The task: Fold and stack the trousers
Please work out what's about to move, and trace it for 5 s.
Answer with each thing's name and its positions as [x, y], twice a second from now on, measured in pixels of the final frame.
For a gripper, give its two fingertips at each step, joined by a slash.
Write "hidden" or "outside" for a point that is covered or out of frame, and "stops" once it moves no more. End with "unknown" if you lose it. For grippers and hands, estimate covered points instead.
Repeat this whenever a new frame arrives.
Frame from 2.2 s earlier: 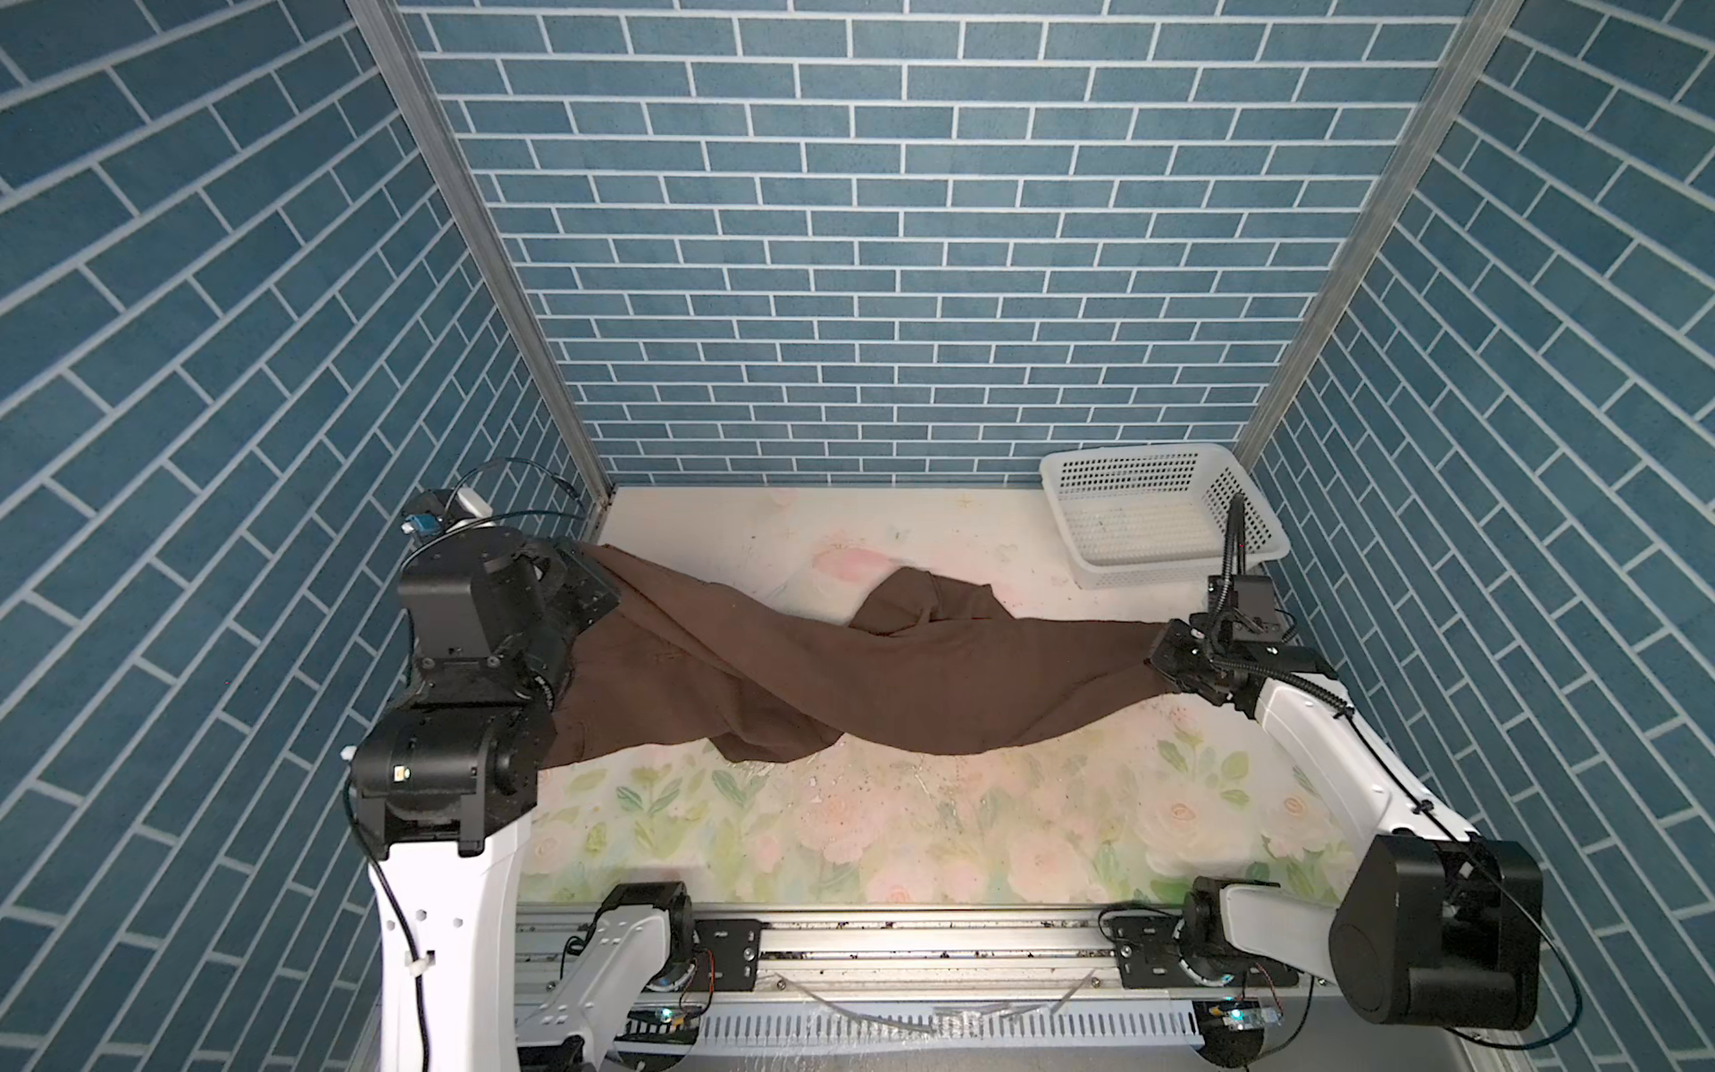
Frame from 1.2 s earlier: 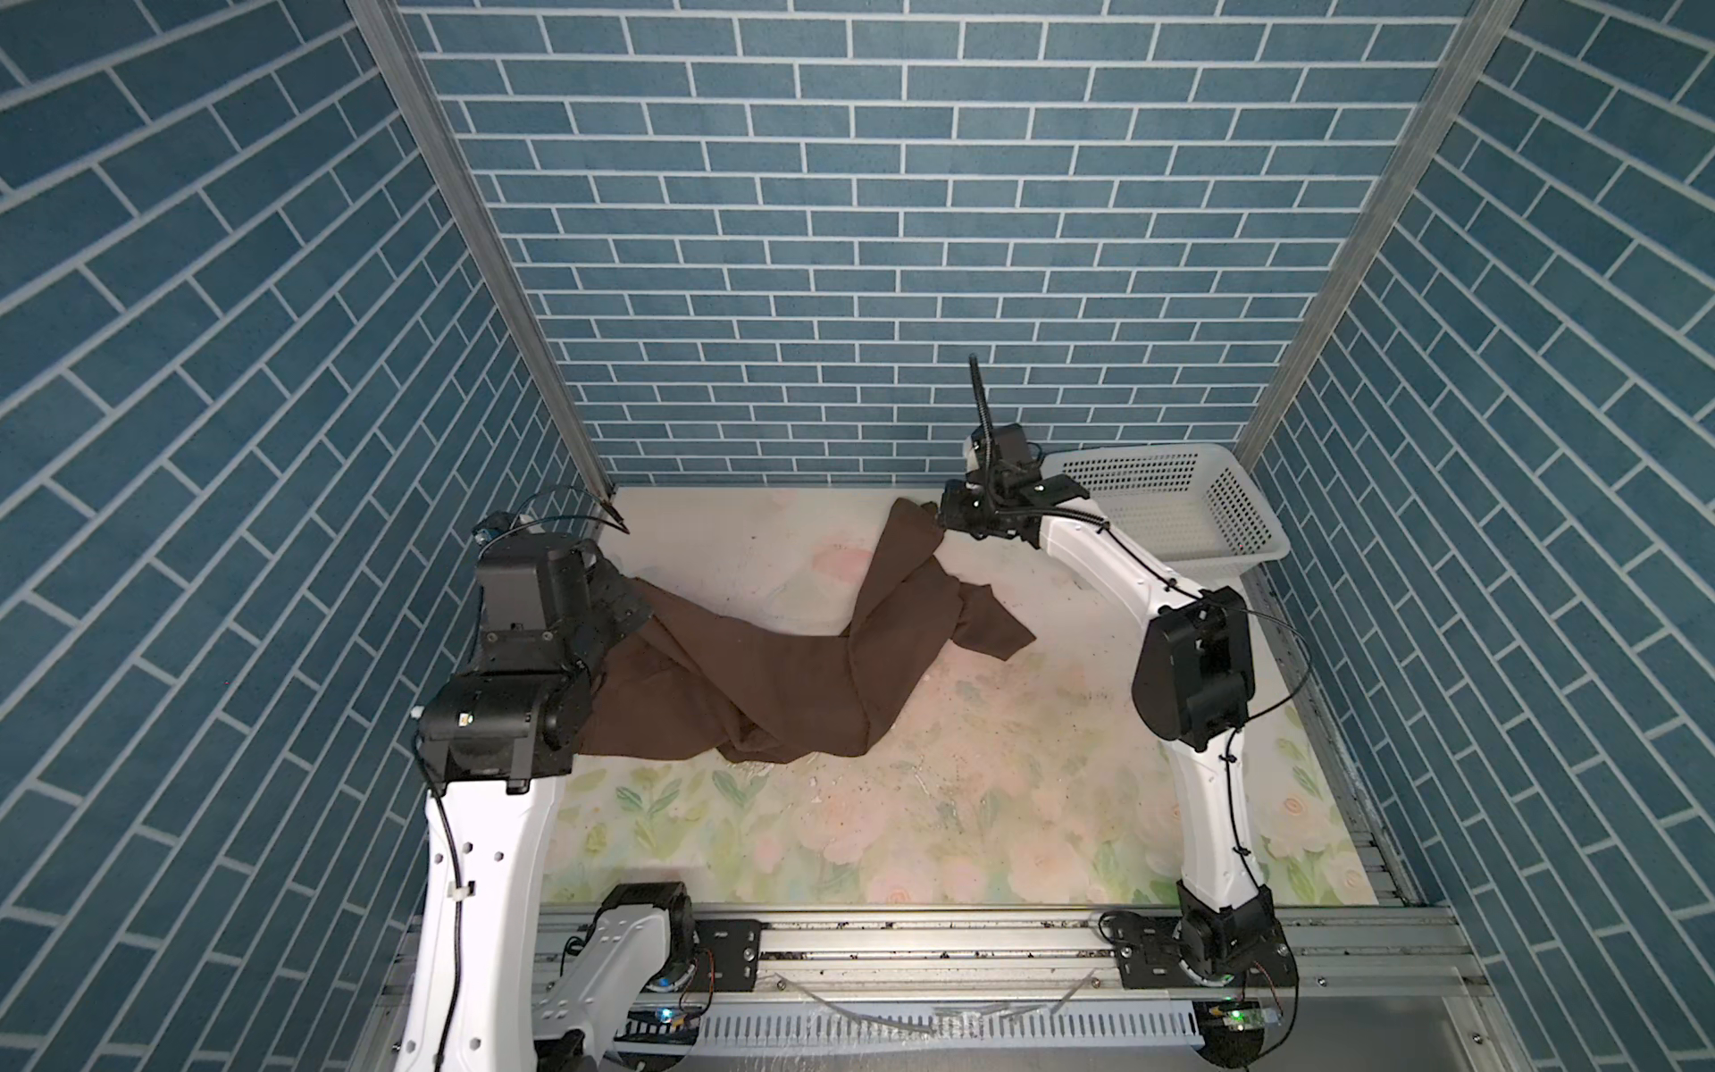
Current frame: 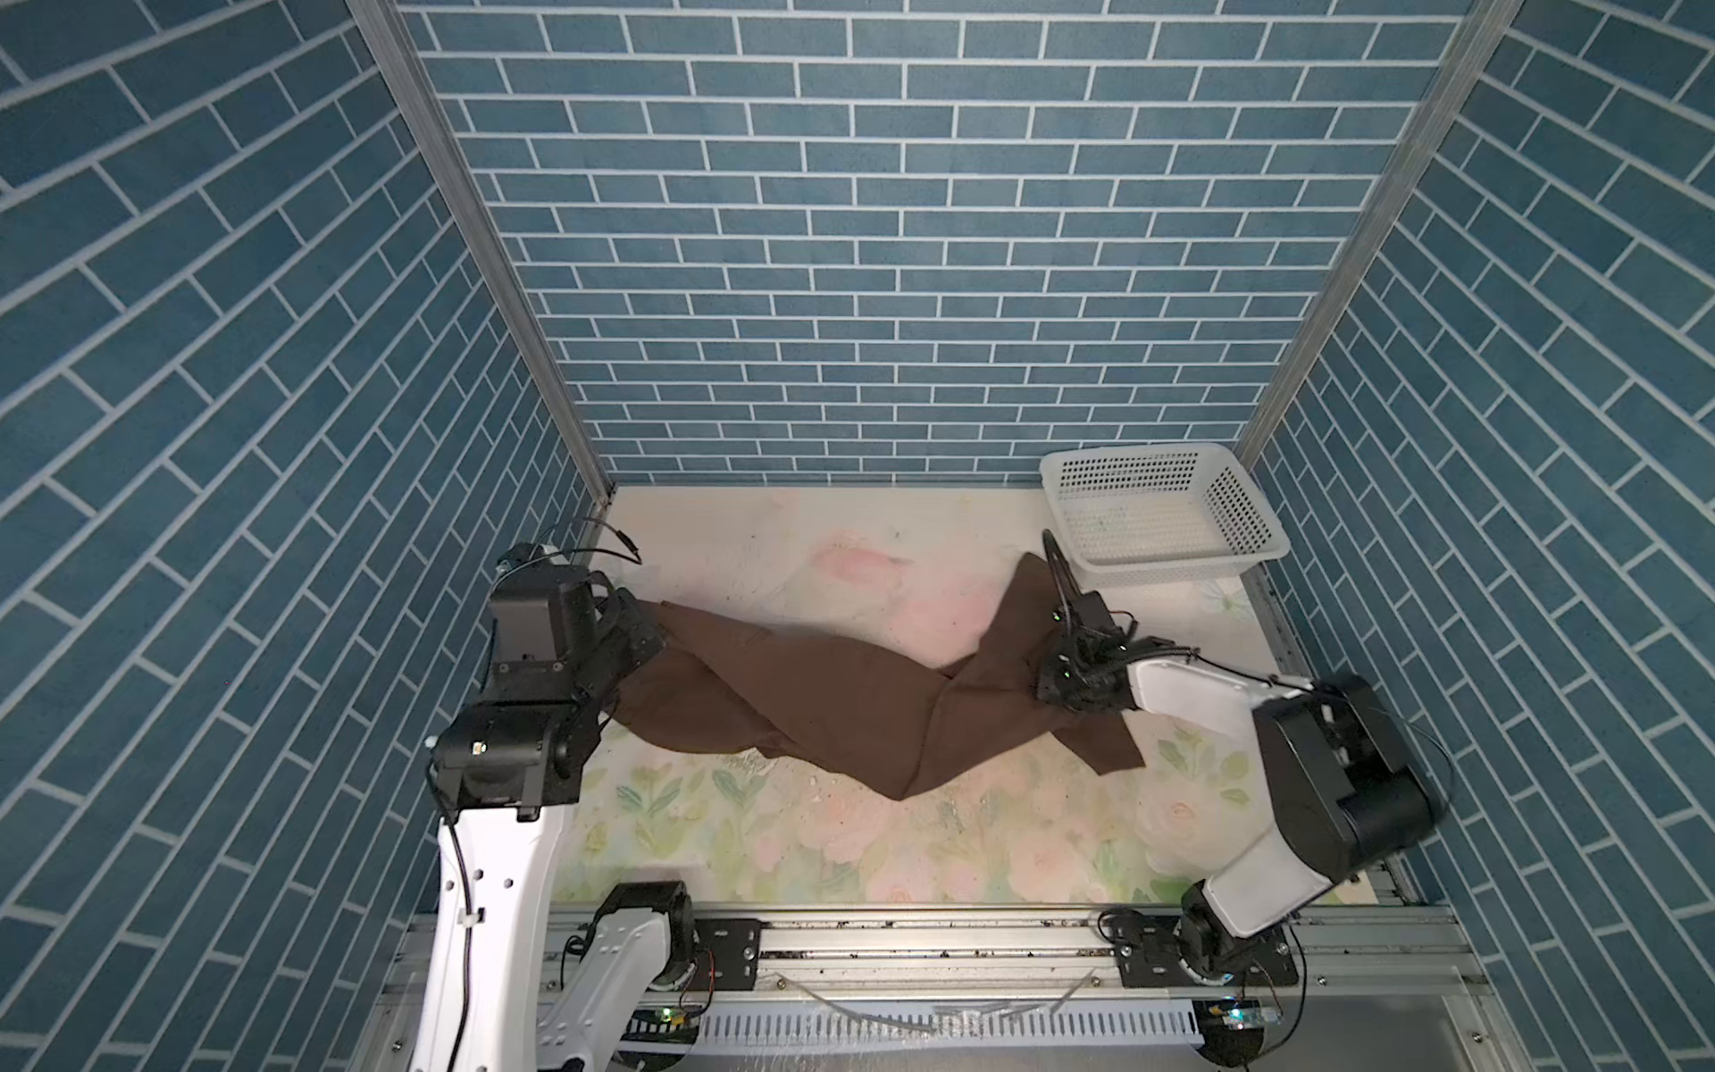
brown trousers: [874, 694] [926, 725] [927, 732] [924, 733] [880, 741] [877, 721] [909, 690] [916, 676] stops
robot's left gripper: [633, 612]/[634, 611] [634, 643]/[635, 642] [635, 650]/[636, 649] [629, 661]/[630, 661] [573, 700]/[574, 699] [644, 585]/[645, 584] [670, 572]/[671, 572] [687, 559]/[688, 558] [674, 551]/[697, 531] [648, 591]/[678, 562] [665, 752]/[695, 717]
robot's right gripper: [1041, 688]/[1062, 694] [1123, 663]/[1165, 686] [1057, 671]/[1087, 684] [1075, 680]/[1075, 680] [1221, 649]/[1222, 649] [1222, 623]/[1222, 623] [1195, 594]/[1195, 594] [1182, 582]/[1182, 582] [1183, 558]/[1203, 576] [1162, 617]/[1199, 644] [1150, 717]/[1198, 750]

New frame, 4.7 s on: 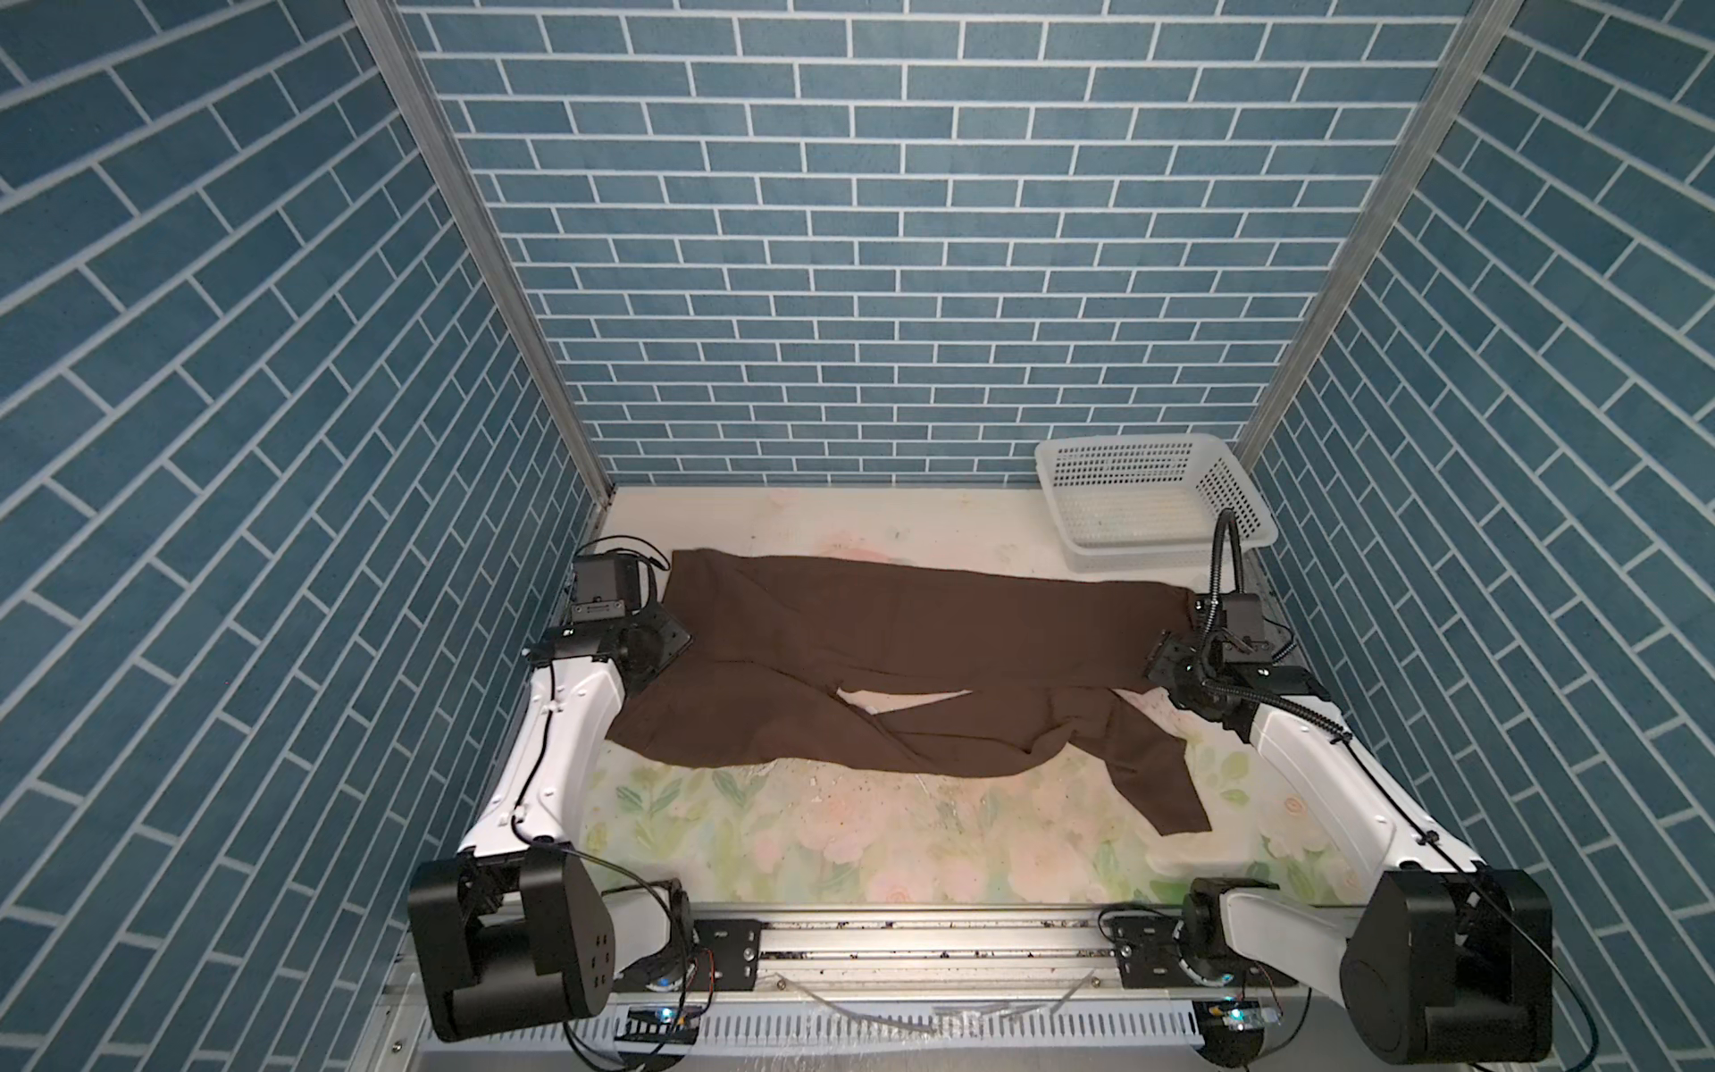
robot's left gripper: [652, 660]/[680, 632] [675, 765]/[703, 730] [698, 711]/[703, 703] [689, 708]/[691, 706] [641, 698]/[643, 695] [628, 699]/[630, 696] [628, 693]/[630, 691] stops
robot's right gripper: [1151, 655]/[1191, 682] [1138, 754]/[1183, 787] [1119, 759]/[1139, 773] [1152, 698]/[1153, 699] [1213, 663]/[1213, 663] [1254, 710]/[1255, 711] [1217, 705]/[1230, 715] [1155, 671]/[1204, 689] [1160, 775]/[1181, 791] [1194, 652]/[1195, 652] [1196, 699]/[1197, 700]

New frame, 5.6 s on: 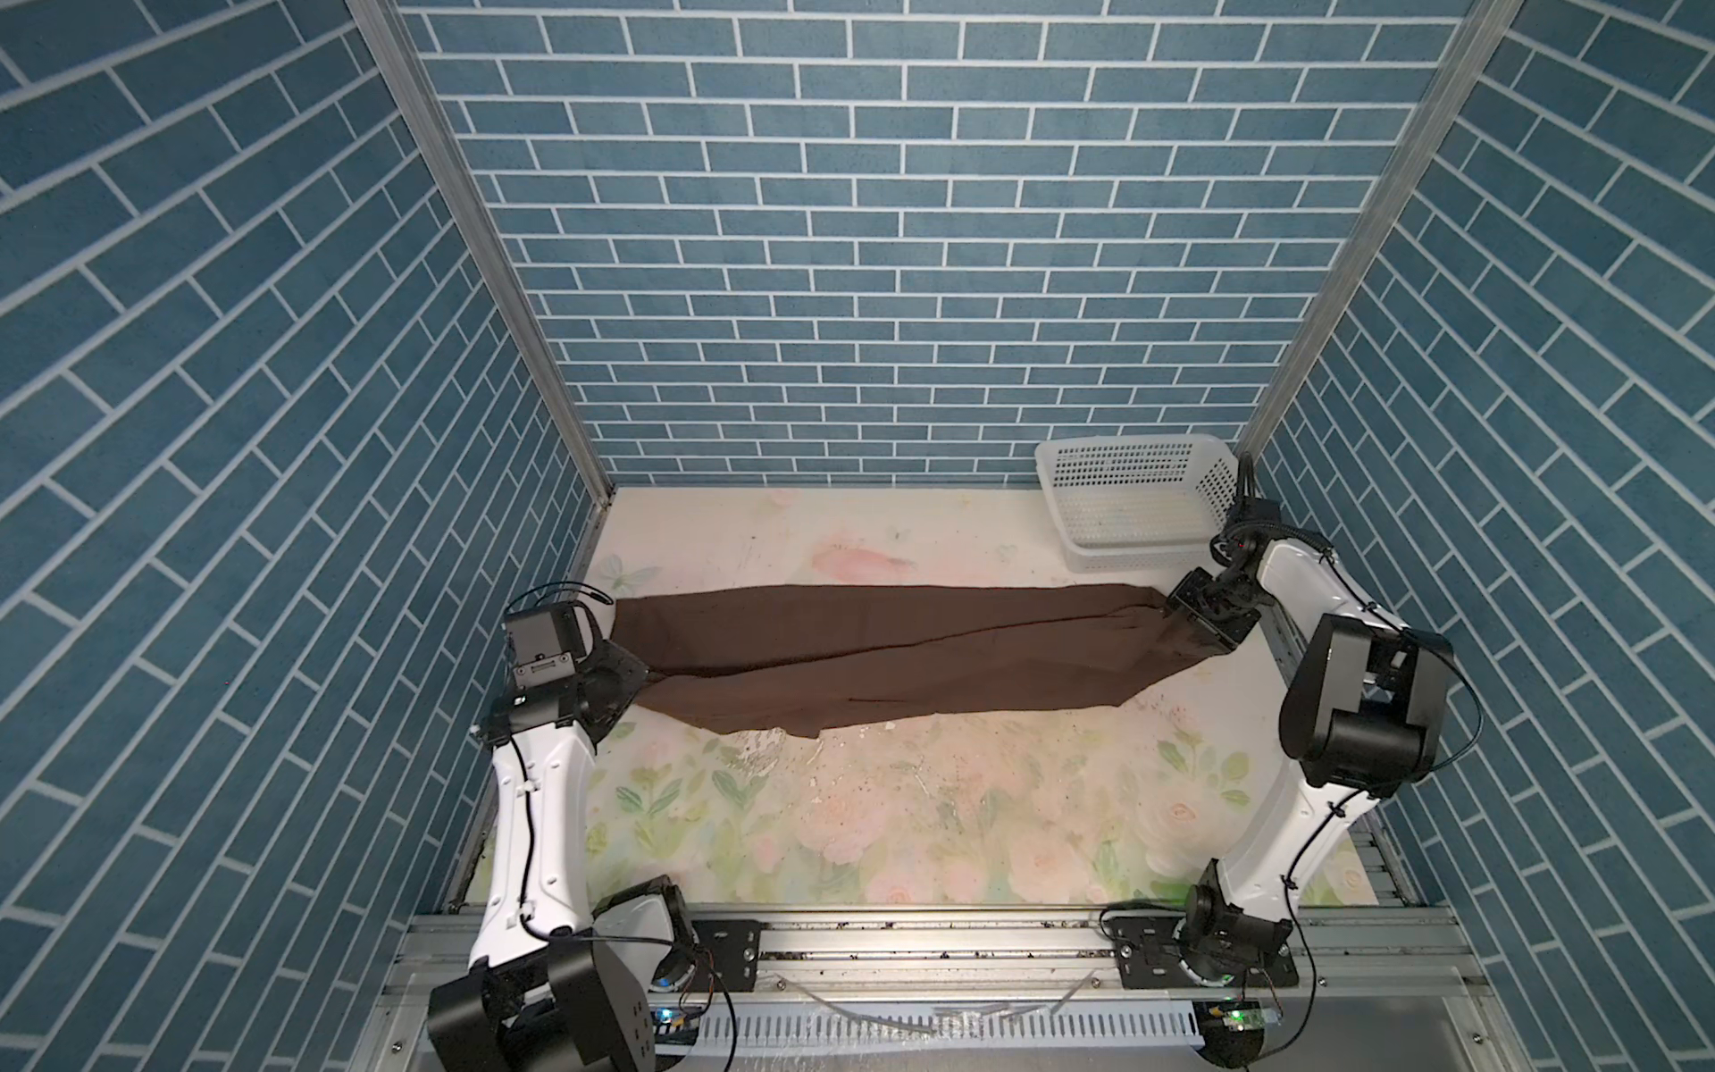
brown trousers: [895, 654] [891, 654] [893, 659] [899, 668] [900, 694] [908, 721] [908, 724] [908, 720] [906, 712] stops
robot's left gripper: [627, 679]/[628, 676] [627, 683]/[629, 681] [630, 689]/[632, 686] [634, 702]/[636, 699] [641, 760]/[643, 757] [625, 807]/[653, 757] [635, 762]/[649, 741] [664, 748]/[686, 719] [663, 739]/[680, 719] [661, 712]/[670, 701] [644, 688]/[657, 672]
robot's right gripper: [1167, 615]/[1198, 643] [1144, 665]/[1176, 687] [1092, 657]/[1101, 662] [1147, 635]/[1148, 635] [1217, 733]/[1218, 733] [1190, 683]/[1229, 704] [1182, 729]/[1217, 753] [1161, 763]/[1207, 788] [1190, 714]/[1225, 732] [1217, 685]/[1235, 695] [1204, 642]/[1234, 657]

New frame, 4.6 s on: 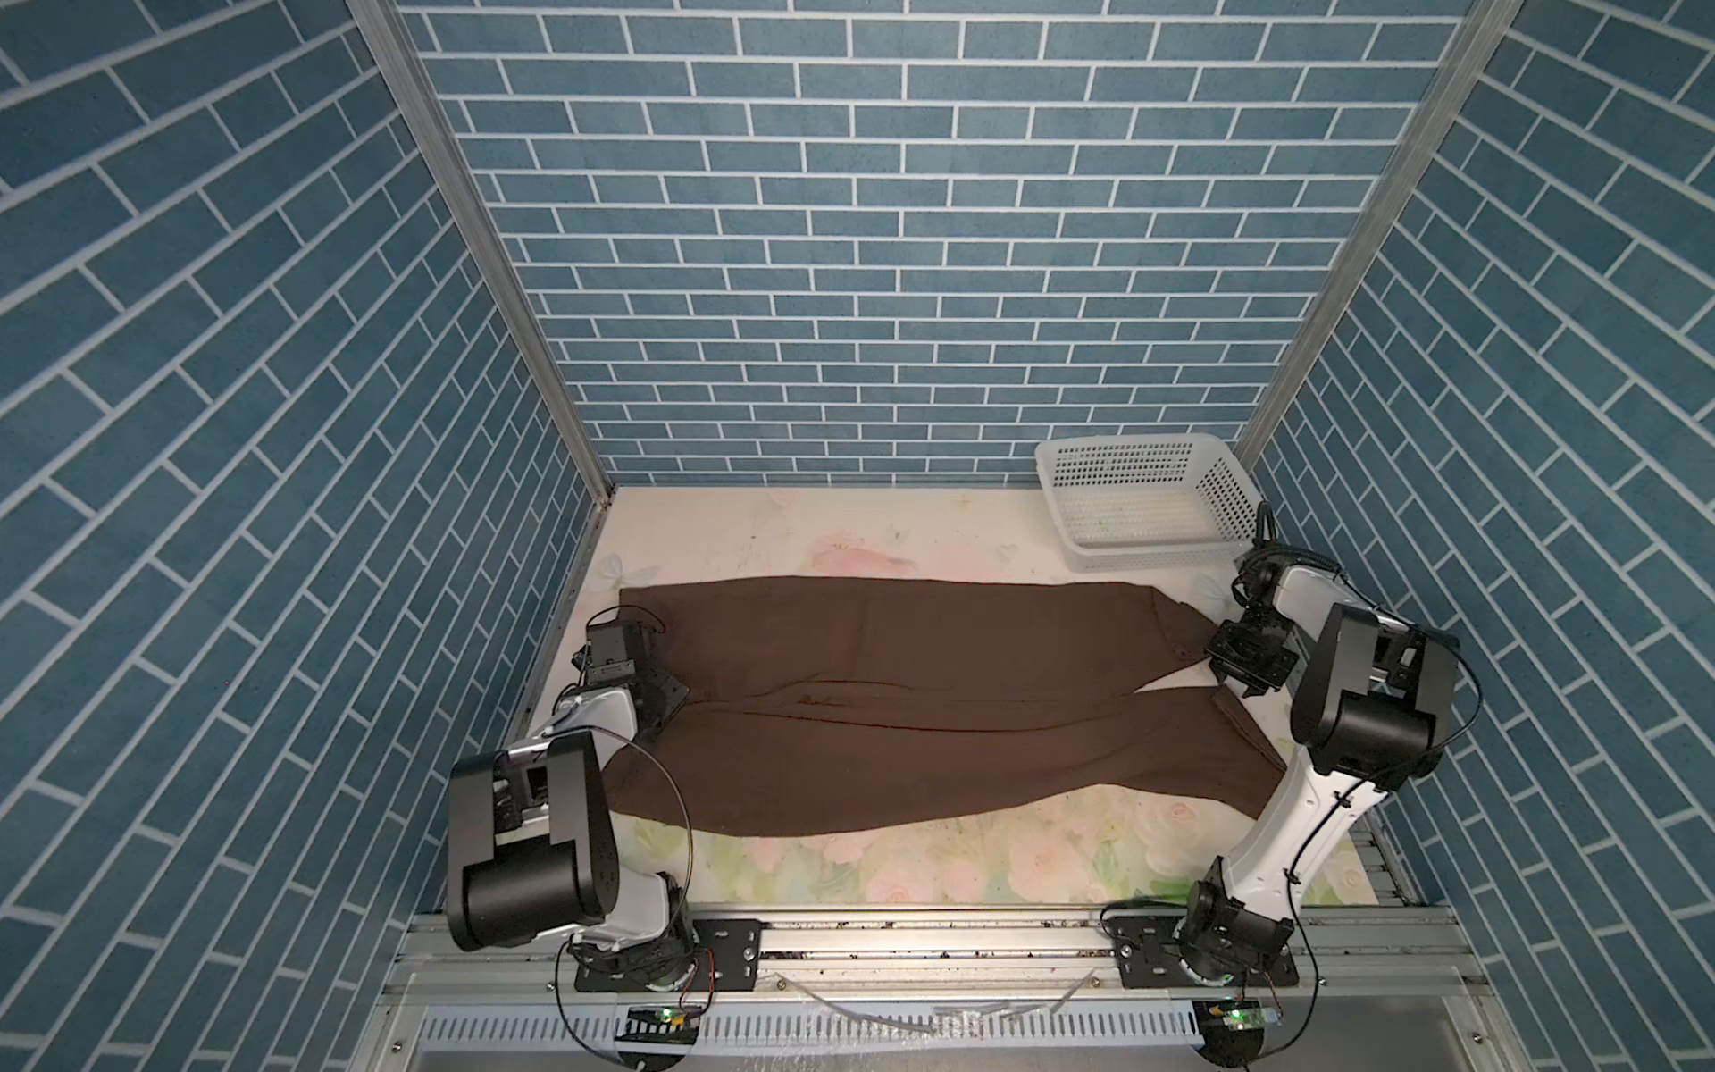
robot's left gripper: [660, 710]/[670, 698] [638, 684]/[648, 671] [661, 774]/[667, 764] [674, 779]/[675, 778] [676, 767]/[676, 767] [665, 749]/[665, 749] [631, 755]/[631, 755] [633, 761]/[636, 756] [618, 790]/[636, 760] [594, 781]/[594, 781] [591, 784]/[591, 784]
robot's right gripper: [1223, 682]/[1242, 693] [1185, 655]/[1199, 661] [1131, 789]/[1149, 795] [1113, 781]/[1151, 793] [1123, 778]/[1123, 778] [1144, 787]/[1144, 787] [1139, 829]/[1181, 844] [1119, 772]/[1119, 772] [1147, 758]/[1147, 758] [1156, 745]/[1156, 745] [1158, 708]/[1158, 708]

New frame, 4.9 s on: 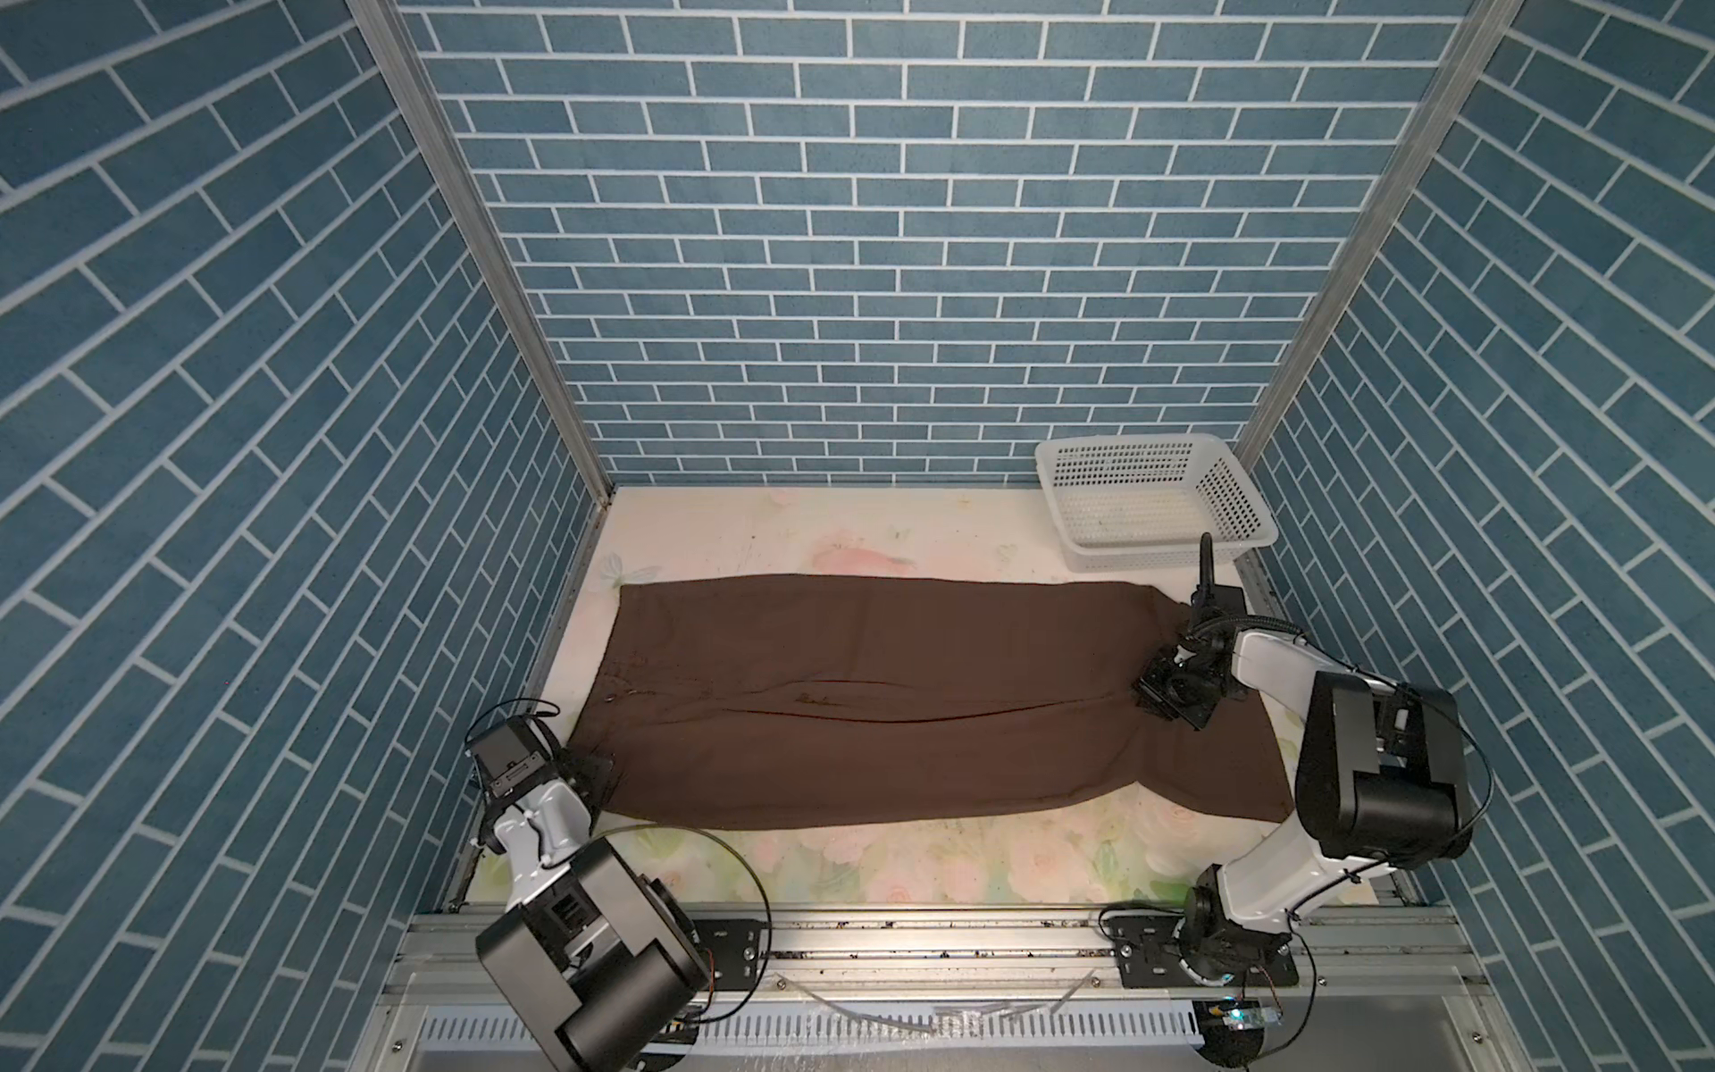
robot's left gripper: [595, 787]/[595, 787] [594, 755]/[608, 727] [656, 692]/[676, 666] [670, 698]/[691, 672] [622, 749]/[642, 718] [610, 768]/[626, 739] [614, 767]/[629, 738] [617, 765]/[632, 736] [617, 759]/[632, 729] [618, 757]/[632, 727] [617, 741]/[630, 712]
robot's right gripper: [1142, 705]/[1142, 705] [1206, 678]/[1206, 678] [1178, 666]/[1183, 671] [1173, 652]/[1181, 660] [1197, 691]/[1197, 691] [1210, 693]/[1226, 708] [1177, 687]/[1177, 687] [1229, 597]/[1230, 598] [1200, 619]/[1200, 619] [1174, 680]/[1174, 680] [1227, 617]/[1227, 617]

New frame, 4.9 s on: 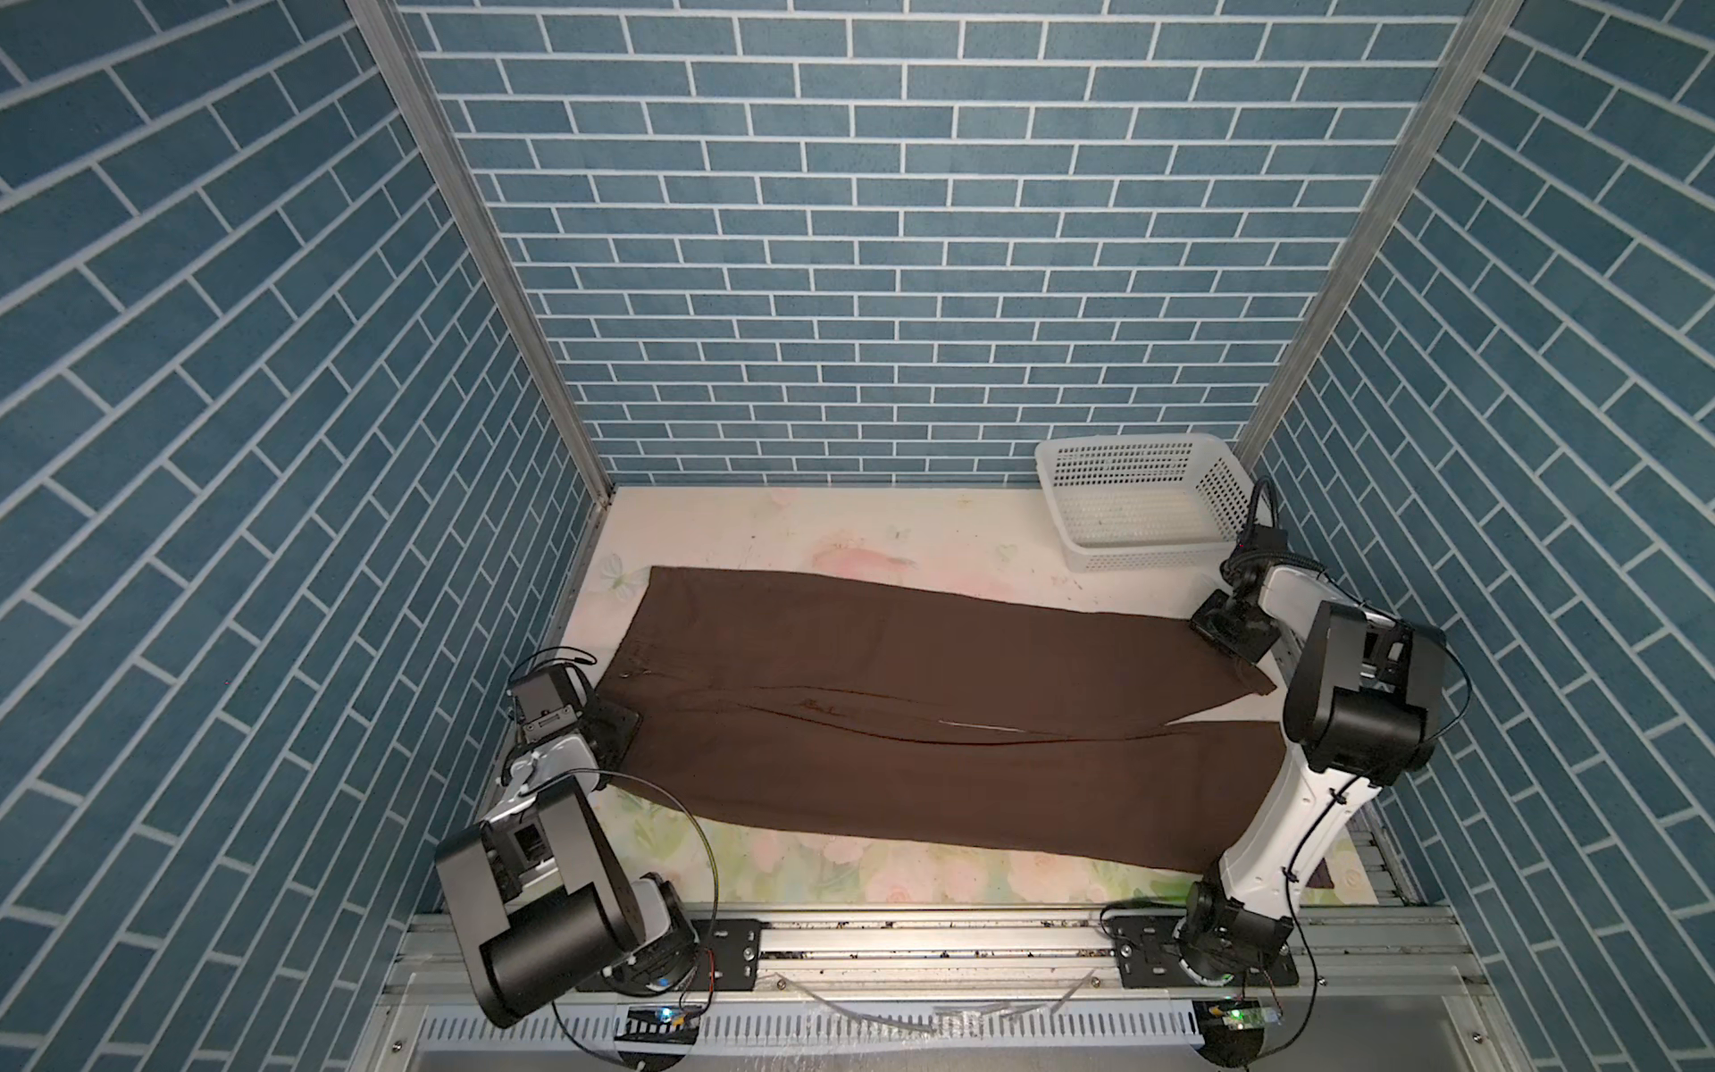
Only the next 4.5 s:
robot's left gripper: [617, 746]/[631, 717] [617, 734]/[630, 706] [625, 756]/[644, 720] [639, 750]/[662, 715] [635, 743]/[659, 708] [636, 749]/[660, 715] [642, 755]/[665, 722] [633, 729]/[656, 696] [647, 666]/[672, 636] [655, 646]/[656, 645]
robot's right gripper: [1216, 645]/[1216, 645] [1239, 596]/[1239, 596] [1202, 673]/[1242, 701] [1203, 657]/[1236, 684] [1227, 620]/[1255, 642] [1251, 610]/[1252, 610] [1280, 587]/[1286, 590] [1254, 613]/[1285, 635] [1220, 675]/[1245, 695] [1219, 672]/[1247, 696]

